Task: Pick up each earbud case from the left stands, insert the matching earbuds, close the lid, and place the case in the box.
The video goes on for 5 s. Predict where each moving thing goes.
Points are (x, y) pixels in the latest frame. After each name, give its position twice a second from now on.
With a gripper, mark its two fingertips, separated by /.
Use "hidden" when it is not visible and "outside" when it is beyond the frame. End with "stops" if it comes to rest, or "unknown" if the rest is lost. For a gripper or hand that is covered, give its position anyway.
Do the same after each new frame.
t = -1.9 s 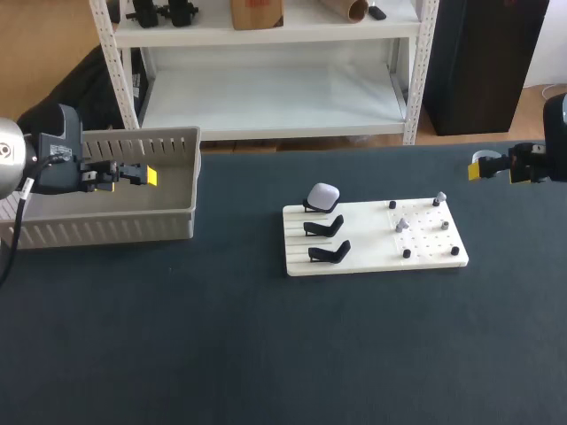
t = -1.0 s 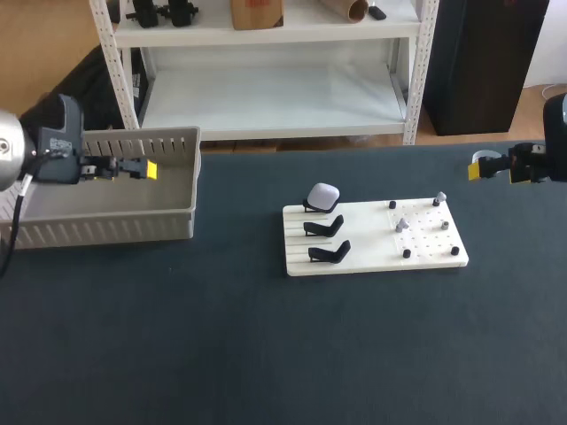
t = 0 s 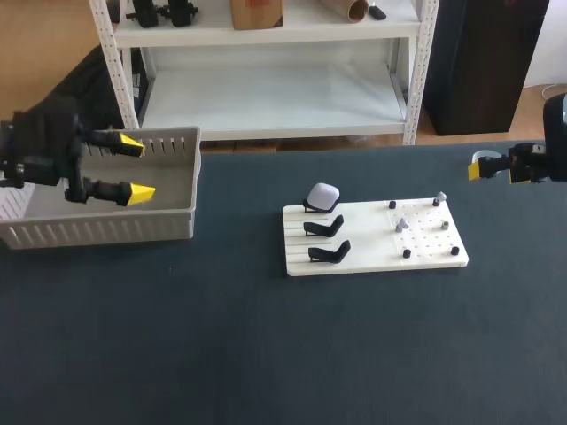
robot's left gripper: (144, 152)/(152, 191) (205, 150)/(208, 188) (251, 167)/(254, 201) (258, 167)/(261, 201) (268, 168)/(279, 198) (290, 179)/(295, 202) (302, 183)/(307, 204) (313, 188)/(318, 208) (319, 194)/(323, 211) (323, 197)/(325, 209) (324, 200)/(325, 207)

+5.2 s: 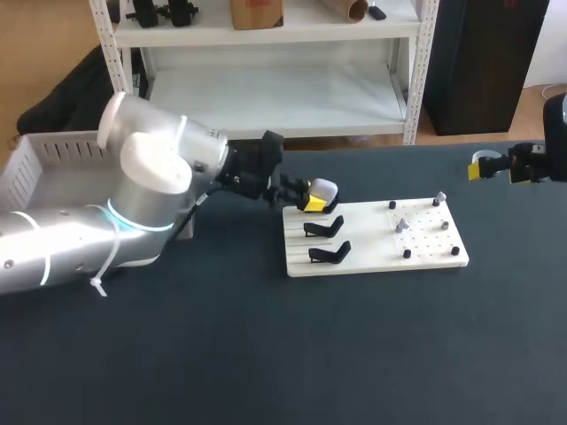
lavender earbud case: (322, 192) (308, 157) (327, 149) (332, 158) (337, 165) (337, 167) (327, 154) (312, 135) (310, 134) stops
robot's left gripper: (323, 198)/(324, 205) (309, 164)/(310, 171) (324, 154)/(327, 162) (337, 160)/(340, 168) (335, 171)/(337, 180) (337, 176)/(339, 184) (323, 164)/(325, 172) (313, 141)/(313, 149) stops
robot's right gripper: (473, 174)/(511, 178) (473, 174)/(511, 178) (405, 181)/(444, 181) (360, 185)/(399, 184) (354, 177)/(392, 175) (358, 169)/(396, 169) (397, 177)/(435, 170) (432, 198)/(474, 183) stops

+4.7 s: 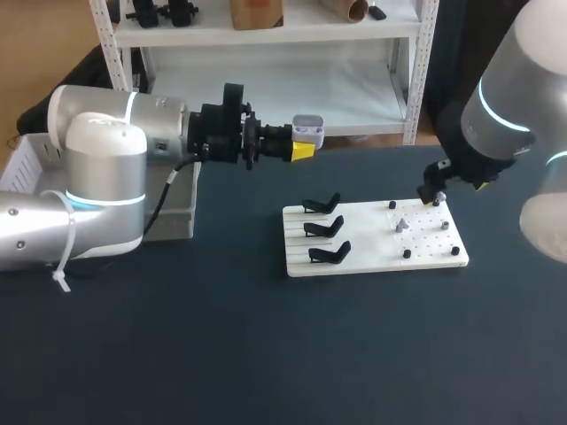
robot's right gripper: (430, 202)/(475, 186) (430, 202)/(475, 186) (438, 209)/(483, 189) (435, 208)/(466, 194) (437, 209)/(459, 199) (438, 205)/(455, 196) (437, 204)/(451, 197) (437, 204)/(451, 198) (440, 203)/(447, 200) (434, 183)/(441, 179) (410, 177)/(418, 172)

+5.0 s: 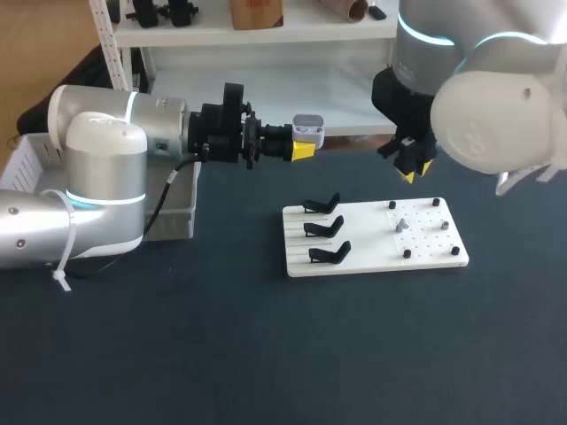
lavender earbud: hidden hidden (370, 143) (359, 141) (336, 131) (320, 123) (313, 122) (311, 127) (312, 128) stops
robot's right gripper: (410, 177)/(418, 172) (384, 156)/(394, 154) (367, 145)/(377, 146) (354, 141)/(362, 145) (335, 129)/(343, 134) (319, 118)/(328, 121) (313, 119)/(322, 122) (312, 126)/(320, 128) (313, 127)/(321, 129) (313, 129)/(321, 132) (312, 133)/(320, 135)

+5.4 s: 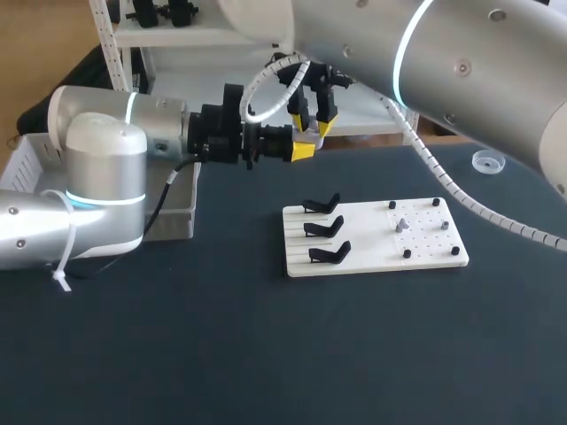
lavender earbud case: (308, 132) (308, 132) (308, 132) (310, 131) (312, 132) (316, 135) (319, 137) stops
lavender earbud: (314, 131) (314, 131) (315, 130) (316, 130) (319, 130) (323, 133) (326, 135) stops
robot's left gripper: (313, 141)/(313, 148) (313, 141)/(313, 148) (313, 141)/(313, 148) (313, 141)/(313, 148) (322, 138)/(323, 146) (327, 146)/(328, 154) stops
robot's right gripper: (309, 131)/(325, 135) (305, 126)/(323, 131) (308, 130)/(326, 135) (312, 123)/(330, 129) (336, 135)/(358, 141) (372, 155)/(410, 163) (372, 152)/(428, 172) (398, 183)/(458, 194) (388, 203)/(440, 220) (388, 221)/(434, 241) (389, 223)/(414, 234)

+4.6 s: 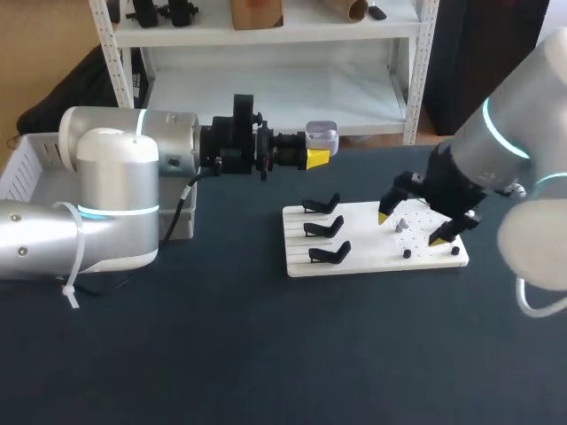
lavender earbud: (403, 224) (403, 224) (403, 224) (403, 224) (404, 225) (401, 217) (394, 193) (371, 149) (342, 130) (322, 127) (319, 132)
robot's right gripper: (385, 222)/(431, 242) (391, 222)/(413, 232) (394, 225)/(413, 234) (396, 227)/(412, 234) (400, 228)/(408, 231) (396, 222)/(404, 226) (388, 196)/(397, 198) (369, 146)/(378, 145) (328, 125)/(337, 123) (317, 128)/(325, 126) (314, 129)/(323, 127)

